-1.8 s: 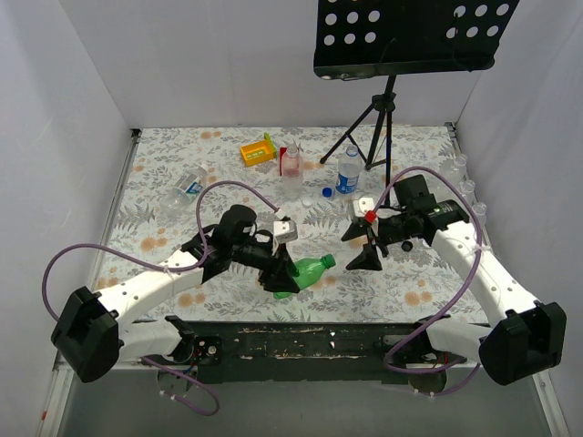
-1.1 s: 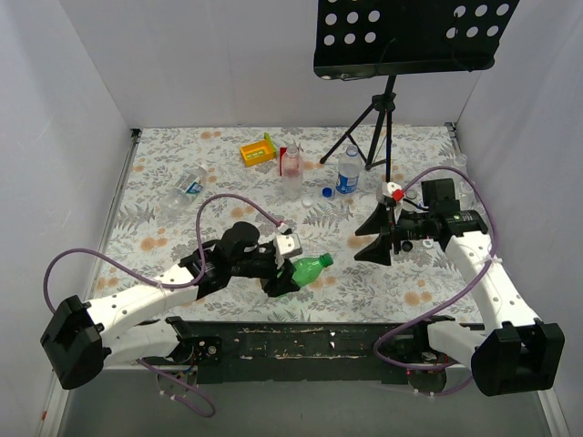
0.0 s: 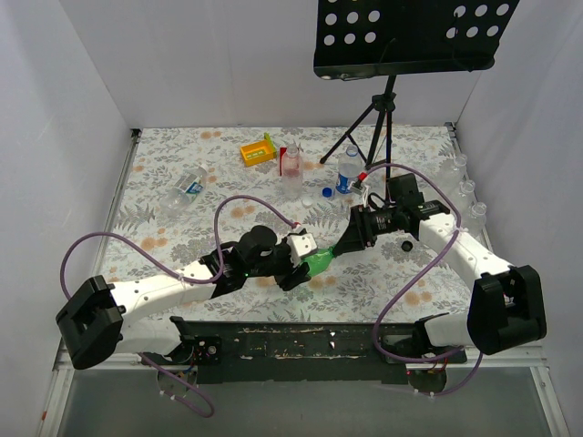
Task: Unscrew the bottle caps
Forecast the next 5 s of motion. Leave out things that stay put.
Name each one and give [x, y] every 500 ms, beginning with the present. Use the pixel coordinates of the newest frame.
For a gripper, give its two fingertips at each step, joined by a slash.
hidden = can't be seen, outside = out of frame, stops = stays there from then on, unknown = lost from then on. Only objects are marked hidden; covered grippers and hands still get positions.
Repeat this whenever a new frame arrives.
green plastic bottle: [310, 266] [309, 267] [305, 271] [298, 270] [296, 265] [307, 265] [310, 266] [312, 267] [309, 270] [306, 275] [303, 276]
green bottle cap: [334, 251] [334, 251] [330, 255] [324, 254] [321, 249] [330, 251] [334, 251] [335, 252] [335, 256] [334, 261] [330, 261]
robot's left gripper: [305, 262]/[311, 277] [305, 262]/[311, 277] [299, 275]/[300, 288] [297, 269]/[299, 282] [290, 263]/[295, 277] [300, 262]/[305, 277] [303, 264]/[310, 279] [305, 264]/[312, 279] [304, 267]/[310, 282] [302, 280]/[302, 291] [301, 275]/[302, 287]
robot's right gripper: [332, 250]/[335, 248] [334, 251]/[335, 248] [328, 262]/[325, 254] [331, 263]/[325, 241] [339, 259]/[339, 232] [341, 259]/[343, 244] [337, 252]/[339, 247] [335, 251]/[336, 249] [335, 256]/[335, 252] [334, 267]/[330, 258] [334, 265]/[331, 252]

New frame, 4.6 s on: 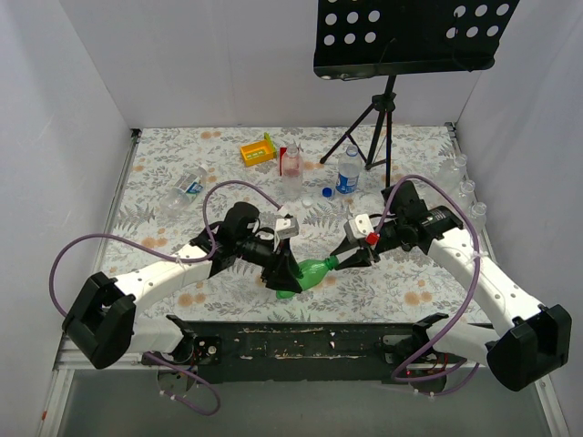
green plastic bottle: [305, 277] [302, 275] [299, 273] [305, 270] [309, 265] [311, 262] [311, 261] [312, 259] [313, 261] [314, 264] [314, 266]
green bottle cap: [333, 262] [329, 261] [324, 259] [328, 257] [331, 250] [332, 246] [332, 245] [332, 243] [333, 245] [334, 250] [335, 252]
robot's left gripper: [302, 279]/[302, 290] [299, 276]/[300, 288] [294, 274]/[297, 287] [297, 268]/[302, 283] [300, 263]/[307, 278] [299, 260]/[308, 274] [300, 258]/[308, 273] [300, 257]/[309, 271] [302, 259]/[311, 274] stops
robot's right gripper: [334, 265]/[331, 256] [335, 265]/[332, 244] [337, 260]/[337, 235] [341, 255]/[344, 240] [338, 252]/[343, 244] [337, 252]/[342, 247] [336, 253]/[342, 248] [336, 253]/[341, 249] [333, 249]/[339, 247] stops

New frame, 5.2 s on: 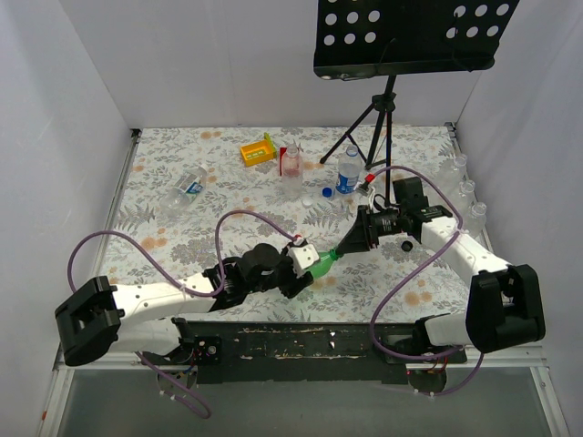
green plastic bottle: [314, 267] [307, 277] [300, 281] [292, 273] [282, 256] [263, 235] [255, 226] [263, 232] [281, 248] [293, 257] [297, 257]
green bottle cap: [336, 253] [337, 255] [342, 250] [347, 243] [348, 239] hidden hidden [322, 222] stops
robot's left gripper: [305, 264]/[313, 279] [302, 280]/[303, 293] [298, 283]/[299, 296] [289, 274]/[292, 288] [271, 248]/[280, 261] [248, 226]/[262, 237] [249, 227]/[263, 238] [256, 230]/[268, 243] [281, 252]/[288, 266] [297, 264]/[303, 278] [300, 259]/[306, 274]
robot's right gripper: [335, 250]/[336, 248] [337, 263]/[334, 252] [339, 255]/[337, 245] [346, 251]/[345, 241] [335, 246]/[337, 238] [315, 226]/[318, 219] [317, 229]/[323, 216] [319, 237]/[323, 220] [332, 256]/[327, 234] [324, 253]/[316, 232] [321, 255]/[314, 241]

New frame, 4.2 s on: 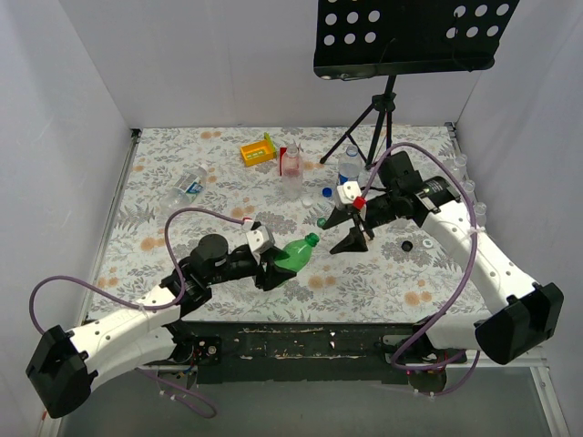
green plastic bottle: [291, 257] [295, 257] [299, 257] [302, 258] [303, 245] [300, 215] [303, 214] [306, 210] stops
robot's left gripper: [290, 258]/[297, 272] [299, 261]/[305, 276] [301, 259]/[306, 274] [293, 248]/[307, 276] [262, 229]/[286, 257] [234, 225]/[264, 246] stops
robot's right gripper: [329, 252]/[322, 229] [322, 254]/[314, 236] [319, 253]/[314, 242] [318, 251]/[314, 241] [320, 235]/[318, 225] [309, 208]/[310, 198] [304, 207]/[306, 198] [306, 205]/[309, 196] [305, 208]/[310, 192] [306, 206]/[314, 184] [313, 196]/[321, 171]

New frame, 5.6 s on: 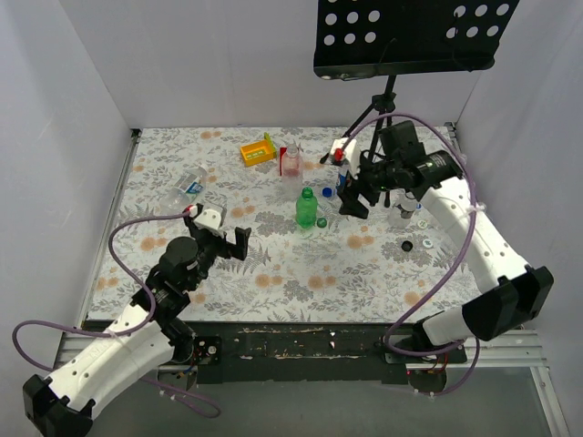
clear bottle with white cap: [185, 190] [185, 190] hidden hidden hidden [185, 190] [185, 190] [185, 190] [185, 190] [190, 189] [222, 184]
robot's left gripper: [217, 215]/[250, 228] [209, 195]/[242, 199] [196, 189]/[226, 184] [198, 186]/[225, 179] [199, 189]/[226, 181] [191, 184]/[220, 177] [178, 179]/[209, 180] [168, 187]/[196, 190] [184, 196]/[200, 197] [190, 194]/[203, 194] [216, 199]/[230, 205]
robot's right gripper: [339, 212]/[346, 187] [355, 225]/[363, 200] [358, 242]/[366, 217] [364, 245]/[370, 220] [364, 246]/[371, 221] [364, 246]/[371, 221] [364, 247]/[371, 221] stops

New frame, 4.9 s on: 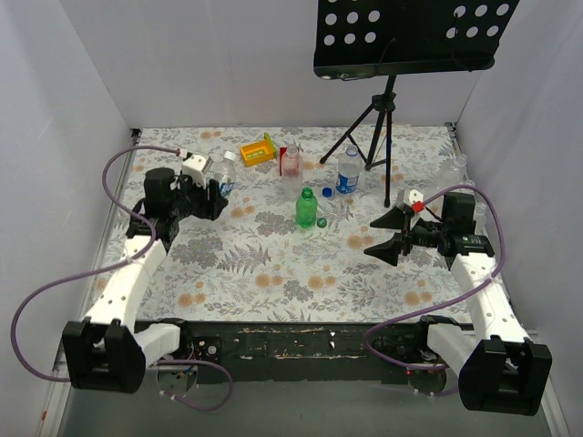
clear bottle with white cap: [220, 180] [240, 209] [263, 237] [285, 257] [292, 270] [296, 279] [299, 284] [302, 283] [306, 280] [309, 276] [310, 276]
robot's left gripper: [213, 195]/[226, 200] [237, 218]/[247, 230] [260, 244]/[265, 260] [280, 263]/[283, 279] [285, 274]/[287, 291] [286, 282]/[288, 299] [290, 287]/[292, 303] [292, 287]/[293, 303] [295, 284]/[298, 299] [298, 283]/[302, 298] [299, 281]/[303, 296]
robot's right gripper: [364, 249]/[370, 224] [371, 237]/[376, 210] [372, 242]/[377, 215] [372, 242]/[377, 216] [371, 240]/[377, 215] [371, 240]/[376, 217] [367, 246]/[371, 225] [359, 255]/[360, 235] [342, 264]/[342, 247] [334, 270]/[333, 257] [334, 266]/[333, 261]

